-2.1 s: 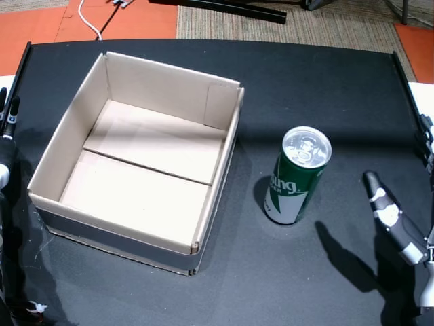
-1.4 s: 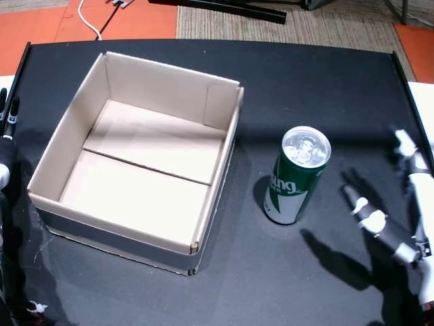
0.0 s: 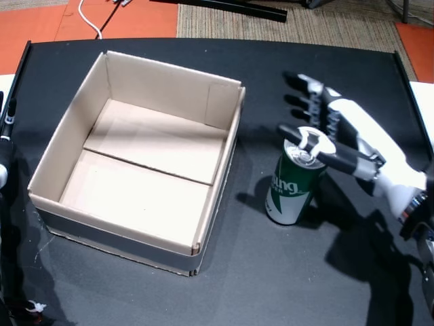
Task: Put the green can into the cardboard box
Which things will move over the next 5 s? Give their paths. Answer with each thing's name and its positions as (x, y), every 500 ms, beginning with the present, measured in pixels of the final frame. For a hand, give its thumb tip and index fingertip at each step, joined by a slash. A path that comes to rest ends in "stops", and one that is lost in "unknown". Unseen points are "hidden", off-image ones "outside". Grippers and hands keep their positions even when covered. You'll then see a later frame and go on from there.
green can: (296, 176) (294, 182) (291, 187) (291, 187) (286, 185) (282, 184) (286, 182) (306, 154) (370, 15) hidden hidden
left robot hand: (0, 197)/(14, 100) (0, 197)/(13, 101) (0, 198)/(10, 103) (0, 198)/(9, 103) (0, 199)/(7, 103) (0, 200)/(5, 103) (0, 200)/(2, 102) (0, 200)/(1, 103) (0, 199)/(5, 103) (1, 196)/(11, 101) (5, 194)/(17, 98)
right robot hand: (279, 128)/(284, 75) (259, 153)/(261, 92) (290, 190)/(292, 125) (267, 177)/(277, 107) (263, 187)/(262, 123) (258, 198)/(246, 138) (262, 203)/(268, 144) (279, 178)/(281, 123) (344, 45)/(324, 8) outside outside

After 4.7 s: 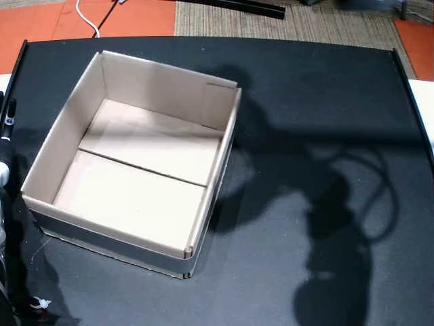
green can: hidden hidden hidden (152, 127) (138, 152) (128, 177) (136, 194) (136, 194) (136, 194) (135, 194) (132, 193)
open cardboard box: (138, 162) (138, 162) (138, 162) (140, 162) (146, 162) stops
left robot hand: (1, 194)/(14, 99) (8, 193)/(20, 98) (15, 192)/(27, 97) (22, 191)/(33, 95) (28, 187)/(39, 92) (32, 185)/(41, 89) (31, 185)/(39, 89) (28, 184)/(35, 90) (24, 183)/(31, 88) (20, 182)/(27, 87) (12, 185)/(20, 88)
right robot hand: outside outside outside (105, 174)/(95, 108) (89, 195)/(85, 129) (70, 202)/(71, 145) (67, 171)/(60, 117) (75, 95)/(56, 16) outside outside outside

